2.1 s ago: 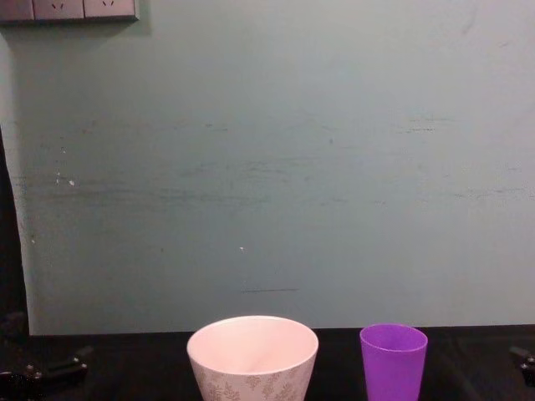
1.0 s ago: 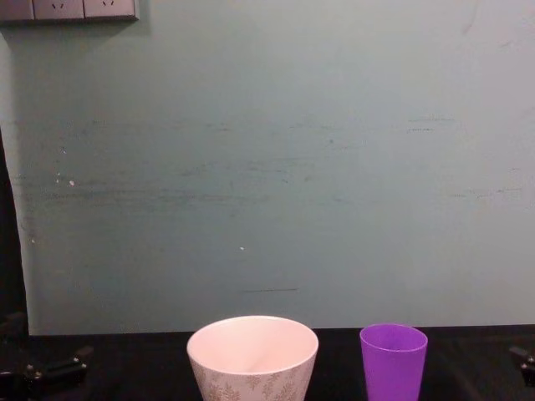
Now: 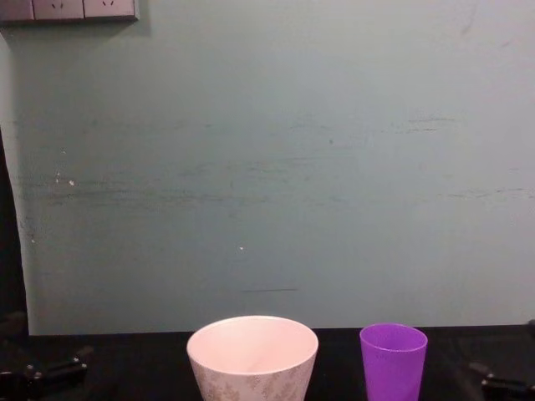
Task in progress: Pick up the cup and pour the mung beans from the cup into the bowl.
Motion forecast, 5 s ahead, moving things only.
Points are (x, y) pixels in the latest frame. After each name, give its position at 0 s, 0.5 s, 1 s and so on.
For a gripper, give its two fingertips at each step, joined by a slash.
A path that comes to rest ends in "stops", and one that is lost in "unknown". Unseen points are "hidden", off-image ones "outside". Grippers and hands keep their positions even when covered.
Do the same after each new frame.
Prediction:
purple plastic cup: (393, 373) (393, 373) (393, 373) (393, 372) (388, 371) (391, 358) (398, 318) (400, 304) (400, 298) stops
robot's right gripper: (473, 370)/(527, 328) (410, 385)/(463, 346) (382, 375)/(433, 344) (358, 375)/(407, 346) (350, 372)/(395, 350) (359, 363)/(396, 346) (366, 310)/(404, 298) (367, 286)/(406, 276) stops

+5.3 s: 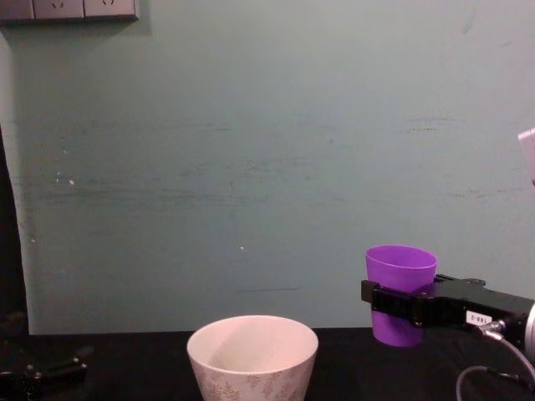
purple plastic cup: (400, 296) (400, 296) (400, 296) (400, 296) (400, 296) (400, 296) (396, 292) (382, 284) (364, 273) (343, 272) (325, 275)
robot's right gripper: (367, 287)/(405, 277) (367, 287)/(405, 277) (367, 287)/(405, 277) (367, 287)/(405, 277) (367, 287)/(405, 277) (367, 287)/(405, 277) (363, 285)/(402, 272) (351, 292)/(387, 265) (336, 294)/(362, 253) (322, 303)/(339, 254) (308, 309)/(314, 256)

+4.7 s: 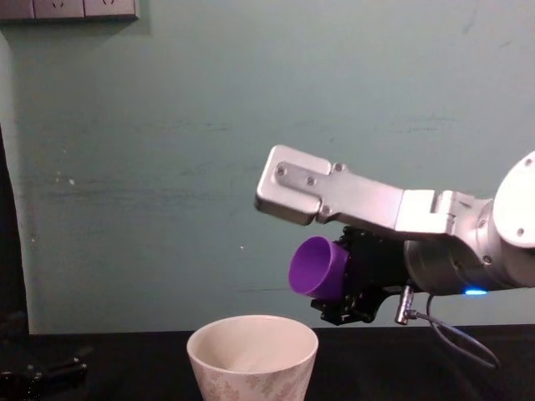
purple plastic cup: (335, 272) (318, 277) (311, 275) (308, 273) (303, 267) (297, 280) (290, 293) (281, 301) (276, 305) (275, 303) (277, 297)
mung beans: hidden hidden hidden (291, 295) (289, 286) (282, 301) (273, 317) (259, 337) (248, 350) hidden hidden
robot's right gripper: (317, 304)/(330, 253) (305, 310)/(307, 257) (302, 307)/(300, 253) (302, 304)/(295, 250) (298, 296)/(291, 242) (296, 306)/(286, 253) (288, 322)/(276, 270) (284, 328)/(269, 276) (278, 332)/(263, 281) (279, 332)/(262, 281) (284, 323)/(265, 273)

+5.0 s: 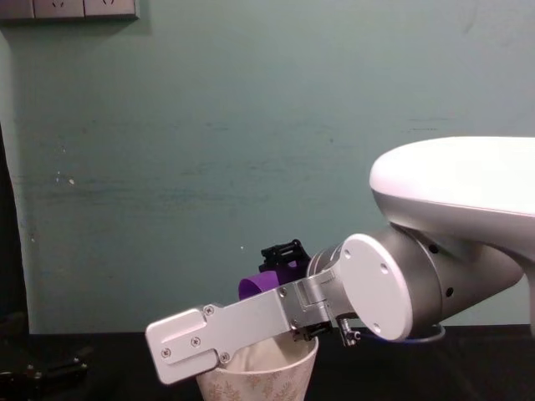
purple plastic cup: (277, 297) (275, 292) (272, 289) (269, 289) (265, 287) (266, 283) (293, 266) (336, 269) (377, 291) (394, 315) (386, 336)
robot's right gripper: (284, 323)/(265, 273) (285, 317)/(262, 270) (284, 320)/(256, 275) (285, 315)/(248, 278) (279, 306)/(233, 282) (283, 302)/(237, 280) (296, 289)/(269, 244) (325, 294)/(325, 239) (356, 309)/(383, 265) (363, 327)/(399, 301) (354, 333)/(392, 315)

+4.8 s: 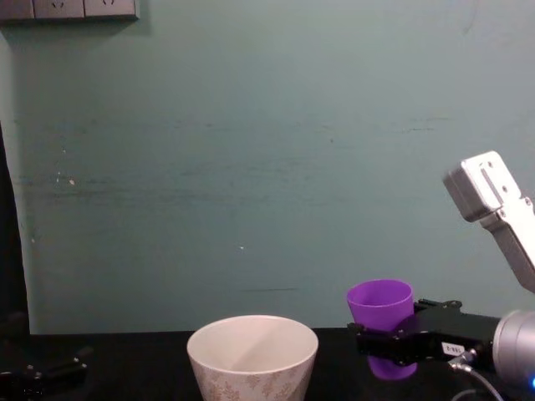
purple plastic cup: (385, 329) (387, 344) (385, 355) (385, 372) stops
robot's right gripper: (354, 329)/(391, 309) (357, 342)/(395, 326) (352, 347)/(391, 333) (347, 340)/(400, 321) (357, 299)/(411, 282) (389, 283)/(443, 270) (450, 285)/(508, 272) (461, 324)/(520, 308) stops

